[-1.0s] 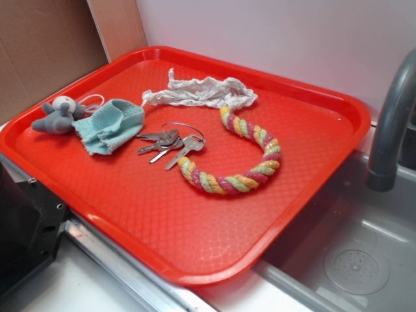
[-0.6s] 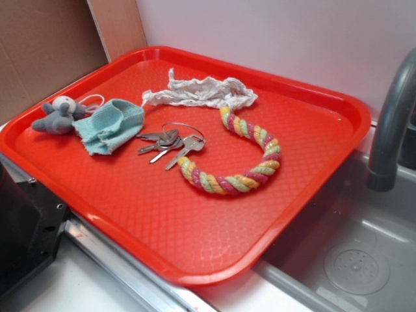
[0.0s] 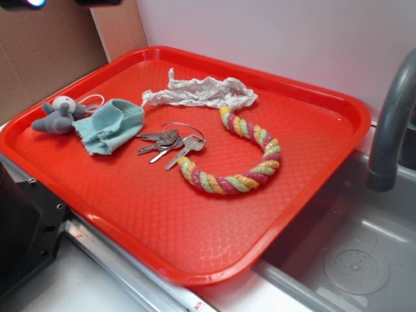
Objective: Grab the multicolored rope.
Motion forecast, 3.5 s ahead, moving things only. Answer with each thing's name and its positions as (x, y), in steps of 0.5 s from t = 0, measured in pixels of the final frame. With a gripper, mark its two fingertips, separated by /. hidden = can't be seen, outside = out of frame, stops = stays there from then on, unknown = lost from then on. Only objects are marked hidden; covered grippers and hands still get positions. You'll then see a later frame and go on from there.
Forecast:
multicolored rope: (236, 159) (236, 159) (236, 159) (236, 159) (236, 161) (236, 166) (234, 176) (189, 130)
robot's right gripper: (43, 15)/(104, 9) (104, 81)/(174, 60) (149, 150)/(207, 124) (165, 181)/(217, 158) (167, 200)/(218, 178) (187, 200)/(216, 187) (178, 187)/(201, 180) (160, 74)/(185, 73)

